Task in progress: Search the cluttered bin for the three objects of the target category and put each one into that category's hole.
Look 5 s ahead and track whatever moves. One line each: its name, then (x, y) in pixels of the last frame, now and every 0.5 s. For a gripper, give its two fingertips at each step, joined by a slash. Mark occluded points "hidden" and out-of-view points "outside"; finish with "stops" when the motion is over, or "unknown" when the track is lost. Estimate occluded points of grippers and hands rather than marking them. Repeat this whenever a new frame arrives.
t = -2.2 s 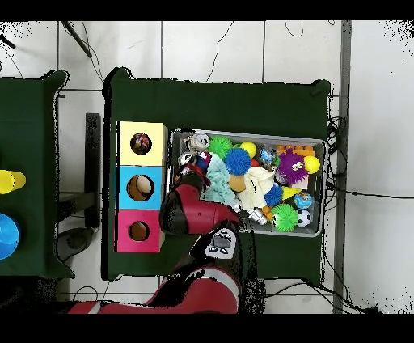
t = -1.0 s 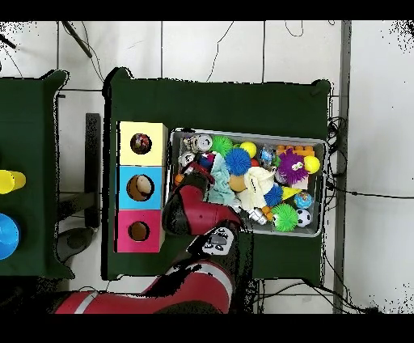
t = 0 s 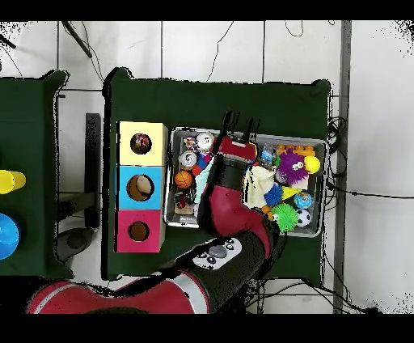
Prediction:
gripper: (239, 111)/(255, 115) (250, 105)/(266, 110) (238, 125)/(252, 131) (217, 116)/(230, 121) (204, 99)/(218, 105) (189, 97)/(203, 103) (187, 109)/(199, 116) (185, 105)/(197, 112) (188, 104)/(200, 111) (195, 106)/(206, 113) (194, 109)/(206, 115)

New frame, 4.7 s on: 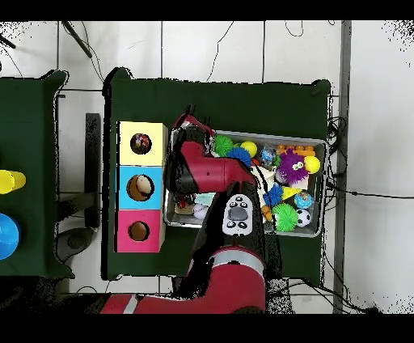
gripper: (196, 107)/(207, 114) (190, 110)/(202, 116) (180, 113)/(191, 119) (177, 118)/(189, 124) (182, 123)/(193, 130) (185, 126)/(196, 133) (183, 128)/(193, 135) (178, 134)/(189, 140) (178, 134)/(189, 140) (179, 134)/(190, 139) (186, 141)/(197, 146)

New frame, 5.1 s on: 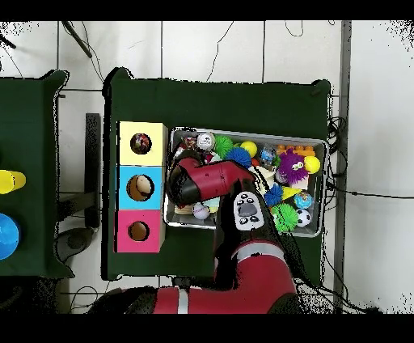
gripper: (188, 142)/(199, 147) (196, 146)/(207, 151) (194, 147)/(205, 151) (195, 142)/(201, 145) (196, 139)/(196, 139) (197, 138)/(197, 138) (202, 131)/(202, 131) (204, 125)/(204, 125) (201, 125)/(201, 125) (191, 128)/(200, 132) (185, 139)/(196, 144)

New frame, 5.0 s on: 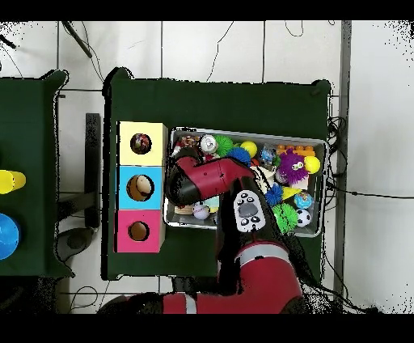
gripper: (185, 140)/(196, 144) (184, 143)/(196, 147) (184, 138)/(196, 141) (188, 132)/(201, 133) (204, 123)/(204, 123) (218, 111)/(220, 111) (213, 105)/(226, 108) (203, 105)/(217, 109) (197, 115)/(209, 119) (197, 132)/(209, 137) (194, 137)/(205, 143)

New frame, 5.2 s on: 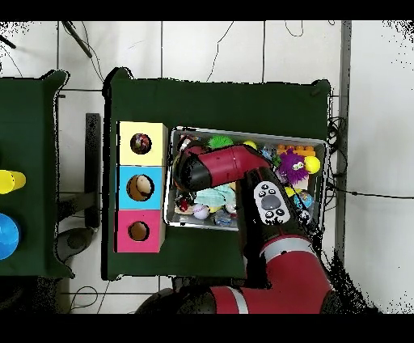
gripper: (192, 138)/(203, 144) (187, 140)/(198, 144) (176, 127)/(188, 130) (177, 119)/(190, 120) (188, 116)/(201, 118) (209, 131)/(221, 135) (202, 130)/(214, 135) (195, 130)/(207, 134) (194, 131)/(206, 136) (191, 135)/(202, 139) (182, 144)/(193, 149)

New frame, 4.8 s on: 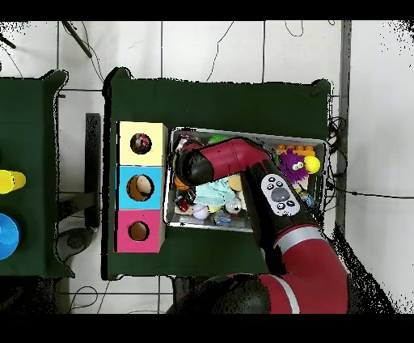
gripper: (187, 139)/(198, 144) (181, 145)/(193, 150) (181, 145)/(193, 148) (182, 145)/(194, 147) (182, 145)/(195, 146) (184, 144)/(196, 145) (187, 143)/(199, 143) (189, 141)/(201, 142) (190, 138)/(203, 139) (194, 140)/(203, 140) (200, 140)/(200, 140)

